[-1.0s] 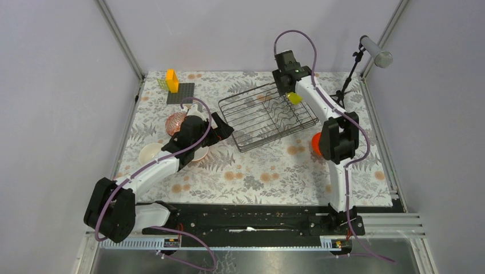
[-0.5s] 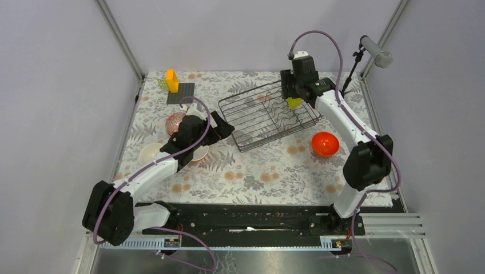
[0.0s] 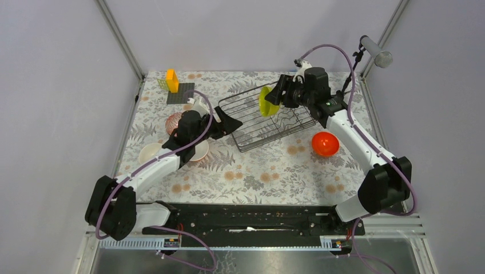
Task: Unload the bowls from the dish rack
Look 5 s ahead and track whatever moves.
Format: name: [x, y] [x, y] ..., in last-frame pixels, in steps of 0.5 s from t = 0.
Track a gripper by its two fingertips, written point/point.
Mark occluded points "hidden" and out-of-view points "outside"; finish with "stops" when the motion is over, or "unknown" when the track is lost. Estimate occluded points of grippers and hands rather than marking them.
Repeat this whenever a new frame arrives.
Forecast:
yellow-green bowl: [268, 101] [256, 105] [257, 107] [258, 109] [264, 112] [270, 114] [279, 118] [288, 151] [289, 149] [290, 147] [291, 146]
robot's left gripper: [232, 127]/[242, 123] [239, 118]/[245, 115] [245, 111]/[245, 111] [245, 110]/[245, 110] [250, 112]/[250, 112] [257, 112]/[257, 112] [261, 113]/[271, 113] [232, 120]/[247, 118] [216, 132]/[231, 128] [211, 128]/[229, 125] [203, 128]/[222, 124]
robot's right gripper: [266, 97]/[278, 99] [255, 102]/[263, 106] [255, 104]/[263, 107] [266, 103]/[283, 104] [276, 108]/[286, 107] [282, 110]/[286, 110] [294, 116]/[294, 116] [302, 151]/[302, 151] [302, 153]/[302, 153] [301, 141]/[310, 143] [309, 125]/[329, 130]

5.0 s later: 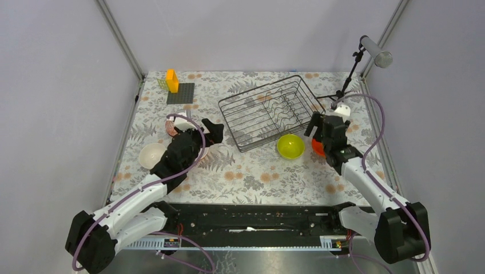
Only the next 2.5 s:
robot's left gripper: [203, 128]/[222, 124] [192, 119]/[214, 118] [169, 120]/[191, 115] [166, 126]/[187, 123] [170, 128]/[190, 126] [170, 127]/[190, 126]
robot's right gripper: [310, 125]/[329, 130] [326, 122]/[347, 130] [319, 128]/[340, 132] [317, 132]/[337, 135] stops

